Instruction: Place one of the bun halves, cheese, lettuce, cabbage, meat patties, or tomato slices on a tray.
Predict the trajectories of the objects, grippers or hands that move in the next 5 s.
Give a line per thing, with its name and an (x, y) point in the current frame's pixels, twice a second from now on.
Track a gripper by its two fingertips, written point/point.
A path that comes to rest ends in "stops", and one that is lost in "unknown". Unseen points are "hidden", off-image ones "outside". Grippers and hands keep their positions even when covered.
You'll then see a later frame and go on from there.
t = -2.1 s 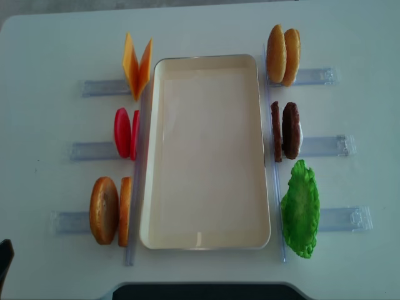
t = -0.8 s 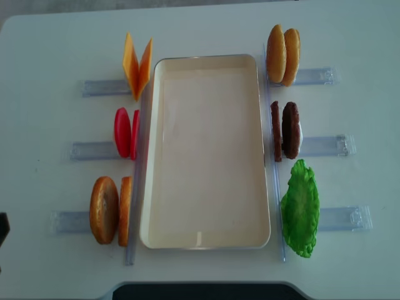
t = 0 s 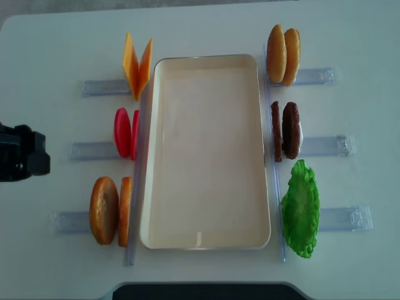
flat toasted bun half: (125, 211) (125, 211) (125, 211) (125, 211) (125, 211) (125, 211) (126, 210) (133, 202) (140, 194) (142, 167) (171, 159)
black robot gripper: (49, 167)/(45, 172) (73, 181)/(69, 186) (111, 192)/(101, 196) (139, 188)/(115, 194) (148, 191)/(119, 198) (146, 198)/(119, 203) (141, 204)/(119, 205) (142, 197)/(126, 198) (143, 189)/(134, 190) (149, 158)/(140, 162) (165, 154)/(160, 158)

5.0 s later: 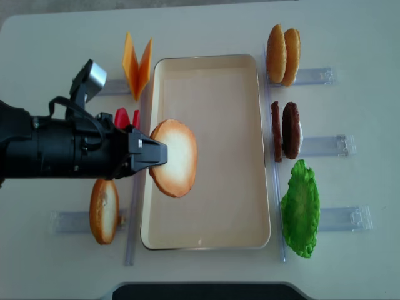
flat toasted bun half: (173, 158) (194, 154) (209, 174) (209, 182) (206, 183) (203, 184) (201, 186) stops
black robot gripper: (167, 154)/(161, 157) (187, 150)/(182, 154) (202, 169)/(198, 173) (204, 173)/(199, 179) (201, 169)/(195, 177) (198, 165)/(192, 175) (177, 159)/(171, 166) (119, 163)/(113, 164) (65, 157)/(60, 158) (47, 169)/(43, 172) (22, 218)/(18, 220)

